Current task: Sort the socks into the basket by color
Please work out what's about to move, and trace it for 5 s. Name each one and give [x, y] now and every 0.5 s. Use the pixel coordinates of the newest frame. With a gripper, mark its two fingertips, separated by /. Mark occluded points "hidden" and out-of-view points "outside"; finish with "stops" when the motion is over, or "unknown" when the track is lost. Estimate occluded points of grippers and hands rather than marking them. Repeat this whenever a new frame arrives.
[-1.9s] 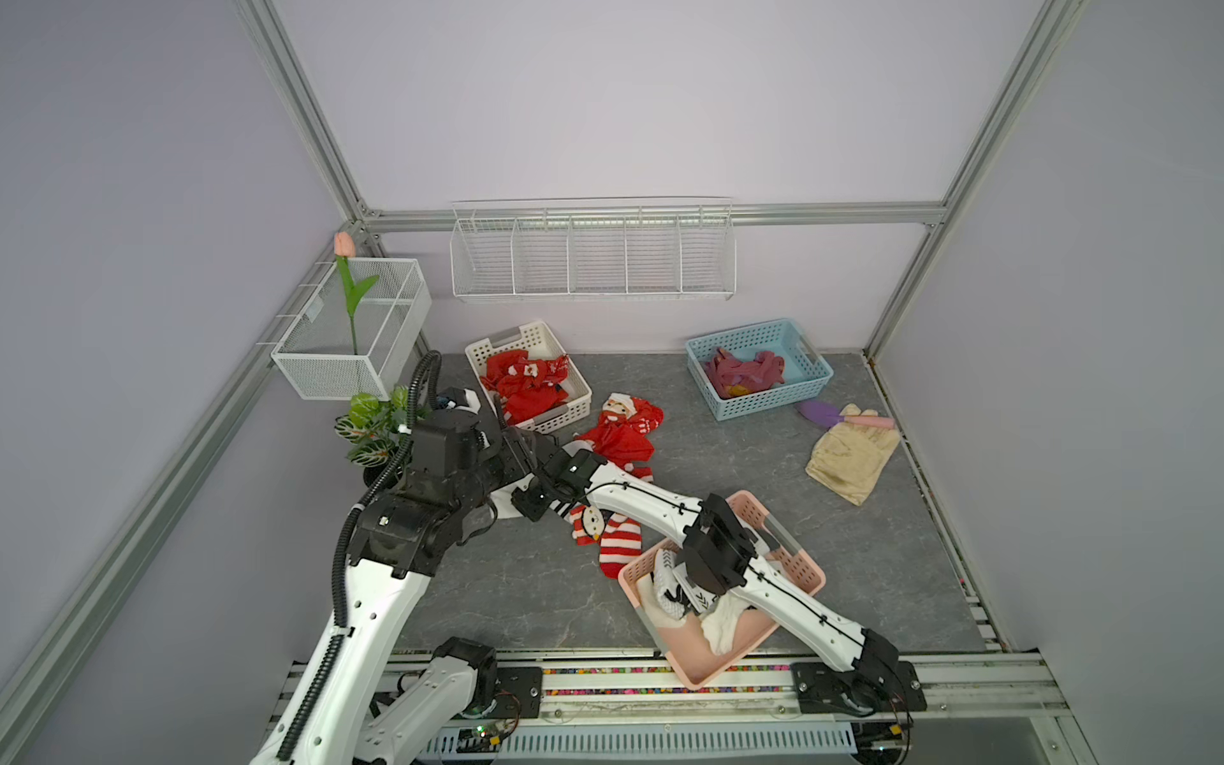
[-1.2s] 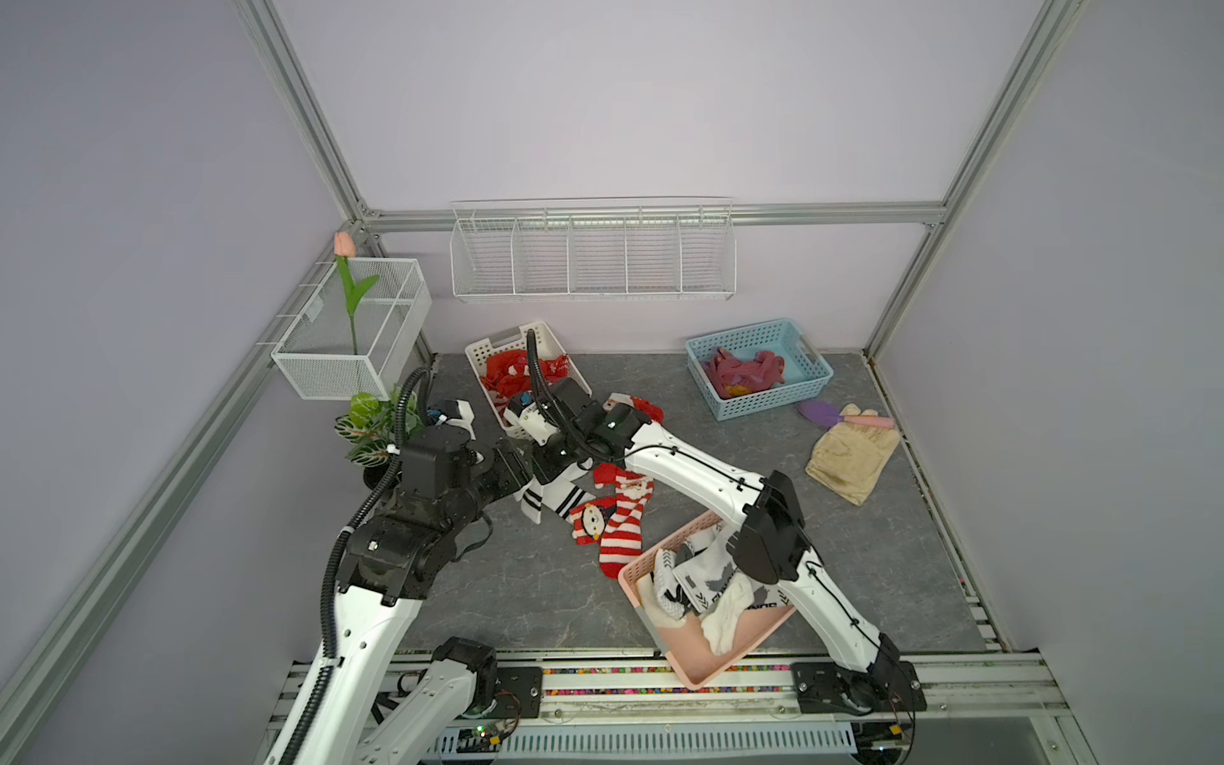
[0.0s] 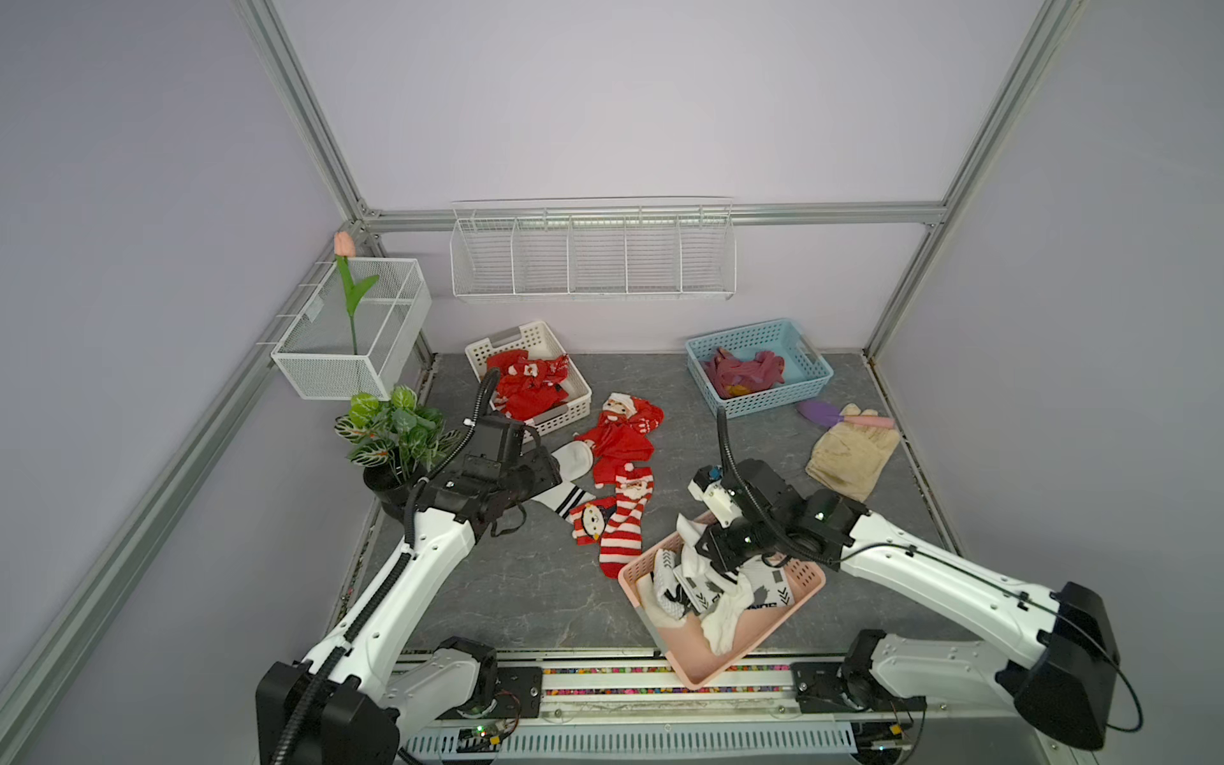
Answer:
white sock with black stripes: [702, 560] [713, 583] stops
white sock with black stripes: [562, 478] [562, 478] [562, 478] [562, 478] [562, 478] [566, 481] [570, 482] [581, 470] [590, 466] [602, 465] [612, 476]
robot's left gripper: [529, 477]/[554, 465] [538, 486]/[566, 473] [540, 485]/[572, 472] [540, 467]/[580, 452] [543, 473]/[573, 463] [556, 470]/[556, 470] [566, 453]/[566, 453] [569, 442]/[569, 442] [580, 438]/[580, 438] [598, 440]/[598, 440] [601, 440]/[602, 439]
robot's right gripper: [696, 547]/[698, 546] [711, 580]/[715, 579] [695, 544]/[732, 528] [696, 534]/[734, 520] [701, 530]/[739, 518] [703, 529]/[739, 517] [699, 528]/[735, 515] [678, 520]/[713, 508] [621, 480]/[649, 467] [584, 473]/[610, 457] [592, 467]/[593, 466]

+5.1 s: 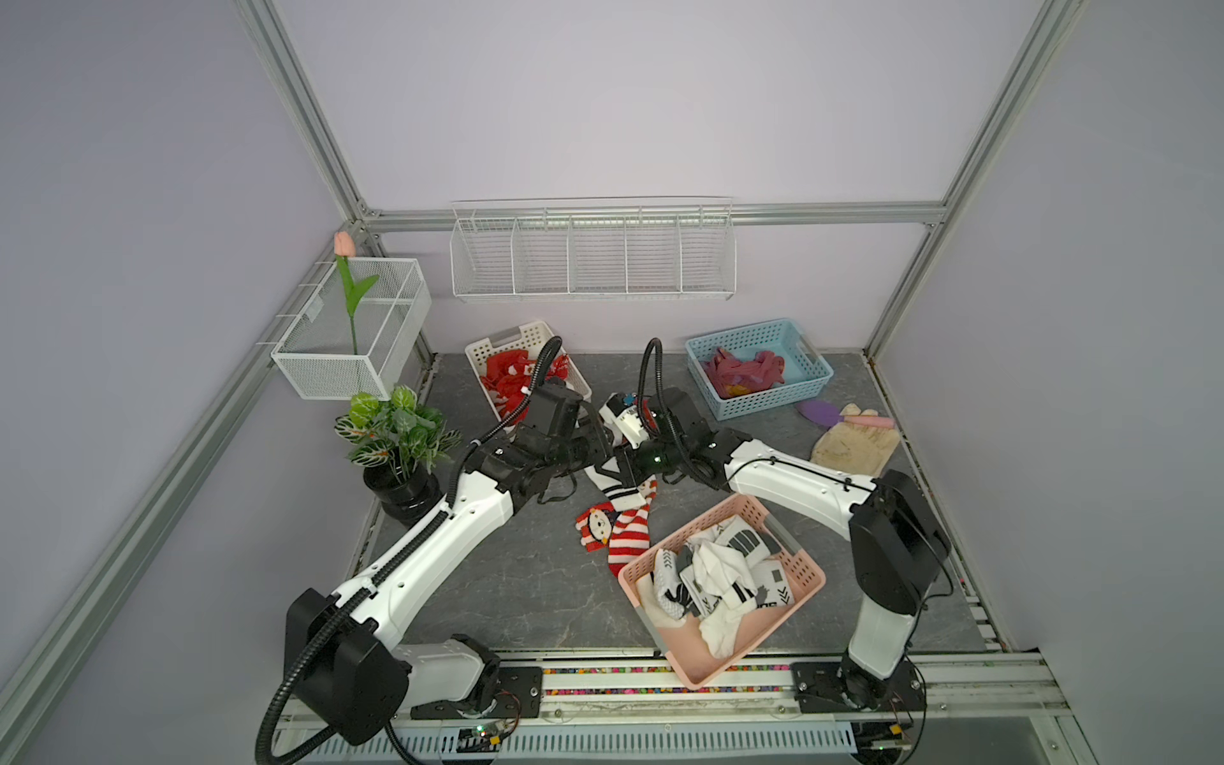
white sock with black stripes: [614, 478] [656, 478] [719, 560] [740, 591] stops
red snowman sock: [599, 524] [599, 524] [599, 524] [599, 524] [599, 524] [599, 524] [598, 523] [596, 518] [589, 503] [581, 474] [553, 419]
robot's left gripper: [595, 441]/[608, 436] [568, 433]/[604, 421] [567, 443]/[605, 434] [577, 462]/[615, 455] [583, 474]/[622, 468] [583, 493]/[617, 490] [575, 518]/[611, 514] [598, 511]/[598, 511] [591, 475]/[591, 475] [568, 443]/[568, 443] [536, 387]/[536, 387]
robot's right gripper: [594, 466]/[595, 465] [636, 466]/[637, 465] [712, 539]/[714, 539] [722, 578]/[730, 577] [718, 545]/[757, 538] [717, 534]/[756, 526] [713, 534]/[751, 525] [710, 533]/[747, 524] [702, 528]/[739, 519] [692, 516]/[727, 508] [680, 497]/[714, 486]

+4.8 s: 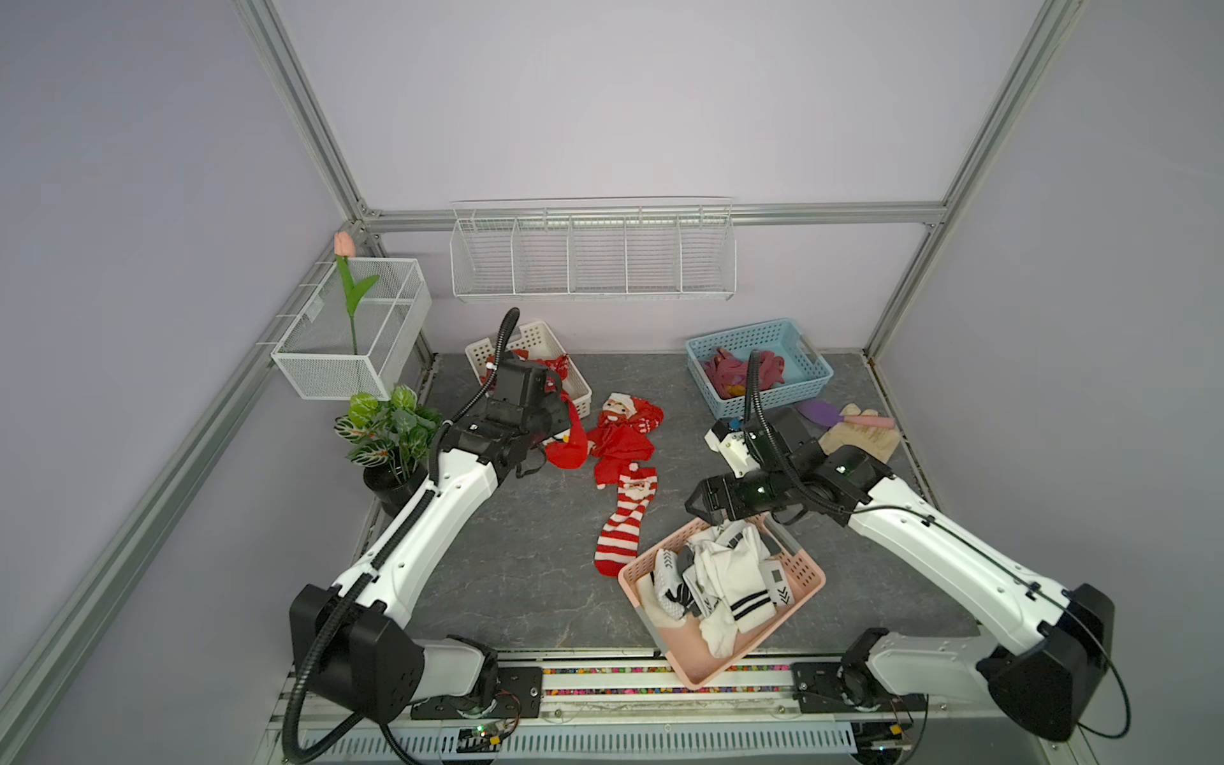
red snowman sock: [566, 436] [534, 394] [532, 402] [532, 407] [532, 407] hidden hidden hidden hidden hidden hidden
red and white striped sock: [624, 522] [624, 522] [624, 522] [624, 522] [624, 522] [626, 521] [629, 517] [631, 501] [630, 481] [628, 457] [624, 428]
robot's left gripper: [552, 411]/[552, 411] [518, 362]/[518, 362] [525, 387]/[527, 386] [516, 413]/[540, 401] [509, 399]/[538, 384] [514, 411]/[544, 395] [526, 417]/[556, 404] [561, 423]/[592, 415] [599, 430]/[627, 429] [616, 440]/[643, 443] [638, 441]/[638, 441]
robot's right gripper: [687, 505]/[722, 496] [665, 488]/[698, 476] [636, 473]/[668, 463] [619, 480]/[650, 469] [610, 518]/[639, 496] [614, 529]/[641, 501] [624, 517]/[625, 515] [624, 484]/[625, 484] [626, 463]/[627, 463] [632, 433]/[633, 433] [631, 418]/[631, 418]

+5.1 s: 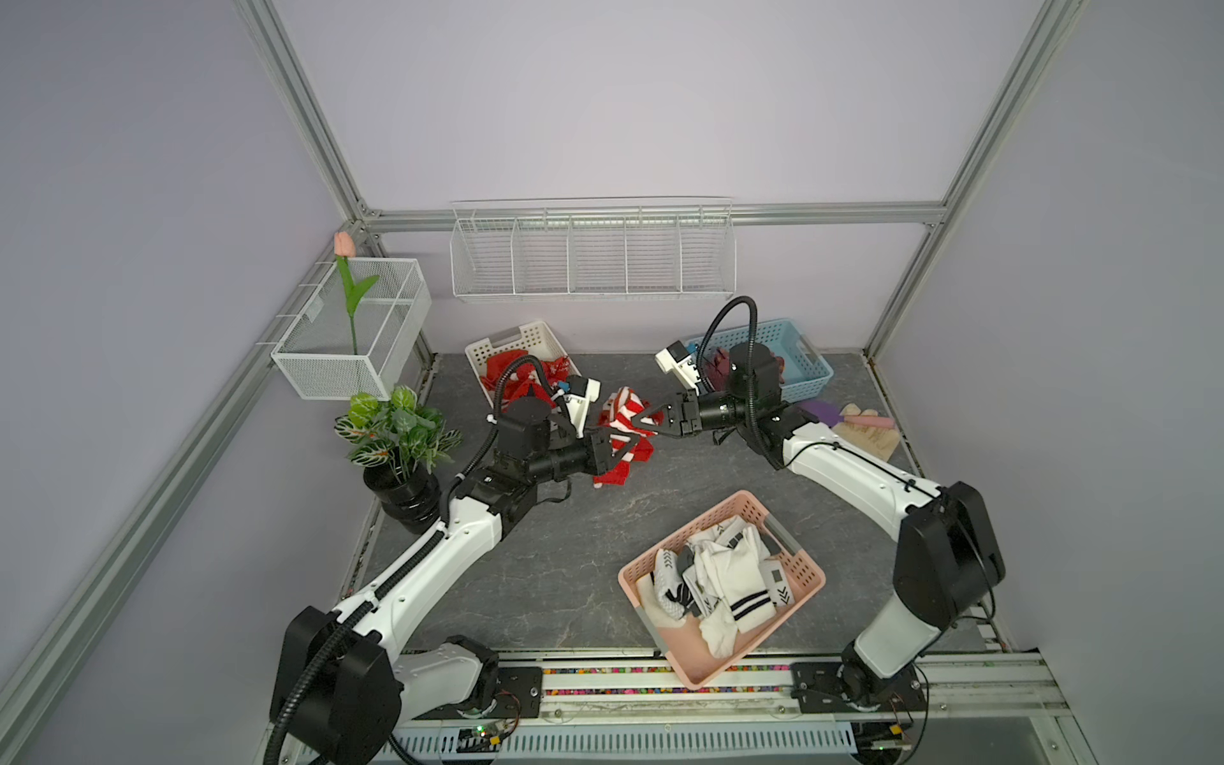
red and white striped sock: [624, 423] [593, 419] [551, 386] [541, 390] [539, 396] stops
robot's left gripper: [633, 436]/[633, 436] [603, 418]/[603, 418] [560, 370]/[560, 370] [545, 364]/[545, 364] [541, 390]/[547, 388] [535, 396]/[556, 389] [521, 394]/[555, 382] [512, 395]/[549, 382] [517, 406]/[552, 392] [527, 407]/[562, 394] [530, 412]/[565, 400]
robot's right gripper: [632, 421]/[632, 421] [637, 439]/[649, 441] [651, 437]/[669, 434] [651, 437]/[671, 435] [647, 433]/[668, 434] [629, 430]/[652, 431] [614, 443]/[643, 440] [618, 448]/[650, 439] [629, 449]/[632, 448] [629, 436]/[631, 436] [630, 450]/[631, 450]

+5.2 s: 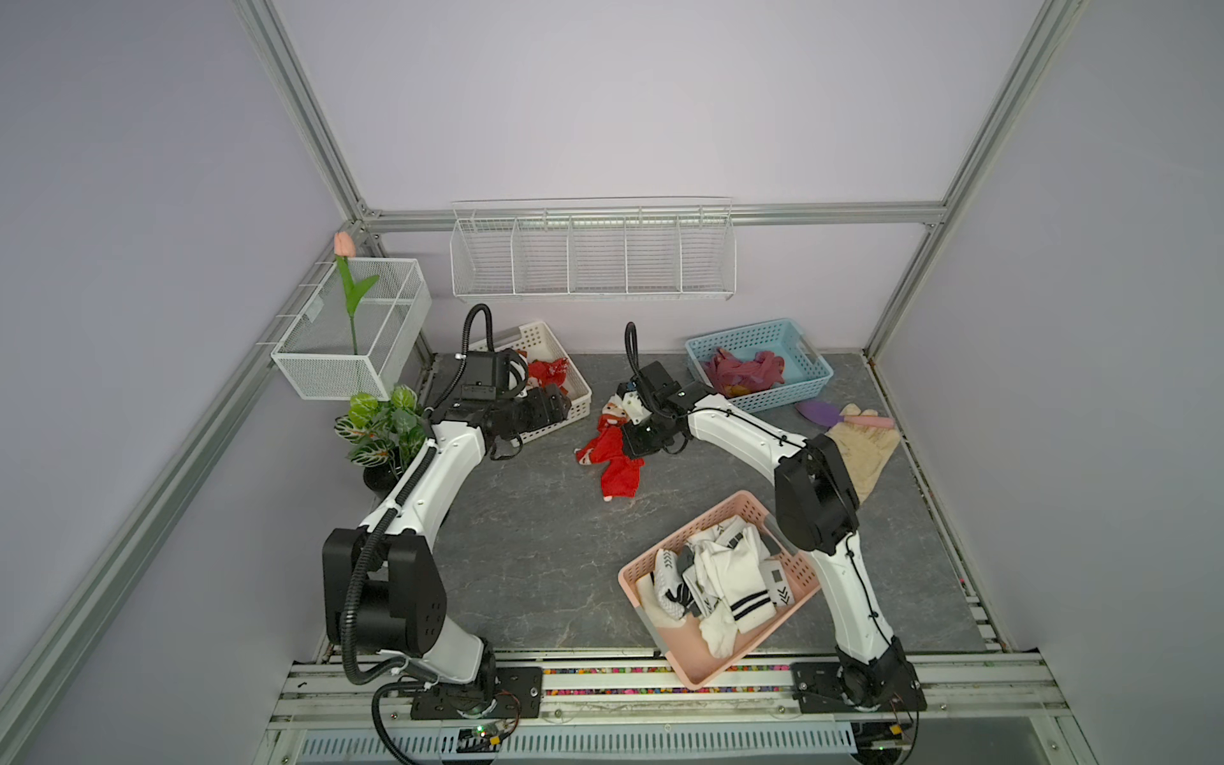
red Christmas sock: [608, 442] [604, 415] [593, 407] [583, 386] [575, 371] [566, 365] [557, 379] stops
robot's left gripper: [535, 416]/[569, 404] [542, 422]/[576, 409] [567, 422]/[592, 407] [584, 391]/[586, 389] [582, 382]/[582, 382] [566, 357]/[566, 357] [559, 375]/[559, 375] [550, 391]/[565, 386] [536, 373]/[566, 364] [531, 380]/[561, 370] [531, 398]/[561, 386]
robot's right gripper: [624, 450]/[625, 449] [604, 407]/[606, 406] [586, 401]/[588, 400] [587, 393]/[588, 393] [582, 395]/[600, 389] [614, 393]/[638, 383] [619, 406]/[644, 397] [613, 412]/[640, 404] [607, 417]/[637, 409] [609, 444]/[640, 432] [619, 464]/[632, 458]

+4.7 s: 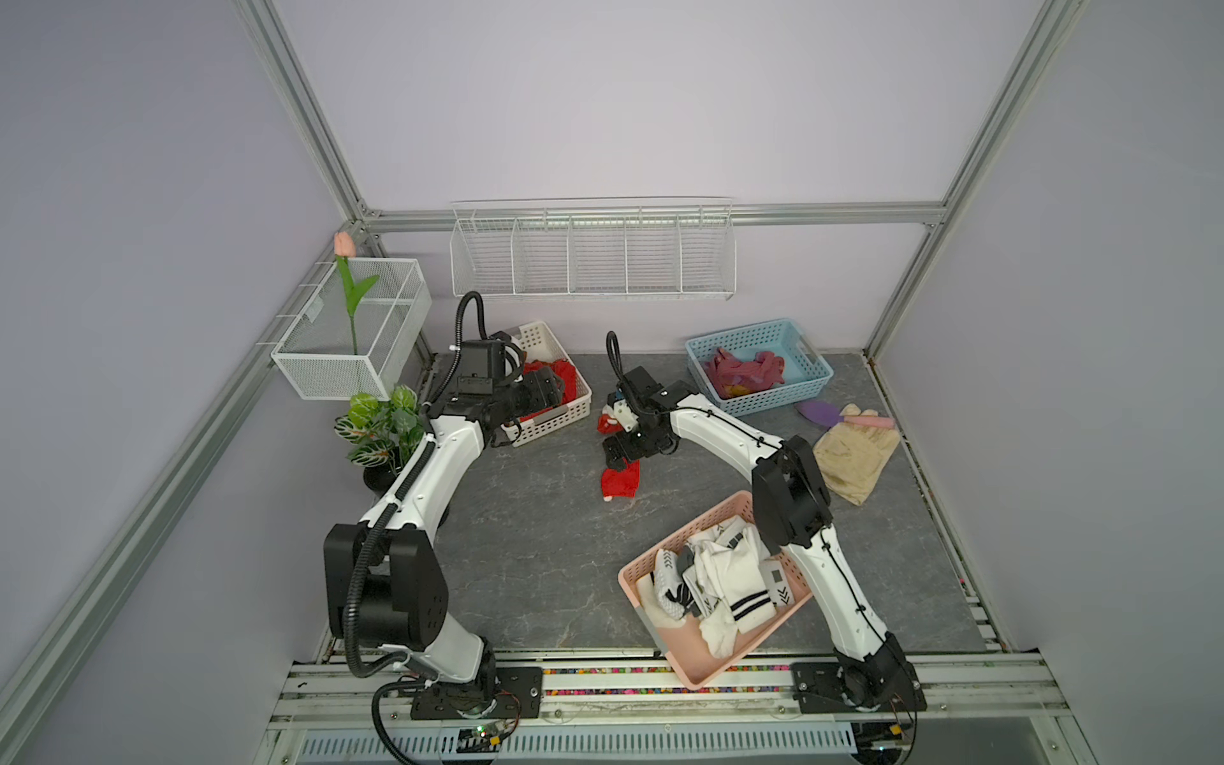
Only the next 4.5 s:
red sock with white pattern: [625, 457] [615, 464] [610, 451] [613, 440] [615, 430] [610, 428] [581, 427] [573, 453] [572, 461] [576, 467]
red Santa sock: [620, 417] [616, 421] [618, 430] [641, 450] [631, 451] stops
robot's left gripper: [531, 395]/[561, 384] [533, 399]/[563, 388] [539, 403]/[570, 393] [557, 410]/[589, 402] [584, 414]/[611, 411] [607, 416]/[607, 416] [592, 393]/[592, 393] [569, 365]/[569, 365] [567, 433]/[596, 426] [565, 458]/[596, 450]
robot's right gripper: [609, 464]/[642, 448] [626, 467]/[628, 466] [620, 445]/[621, 444] [621, 426]/[622, 425] [618, 416]/[619, 416] [618, 410]/[620, 409] [604, 407]/[632, 393] [610, 409]/[643, 394] [628, 414]/[660, 402] [637, 413]/[668, 404]

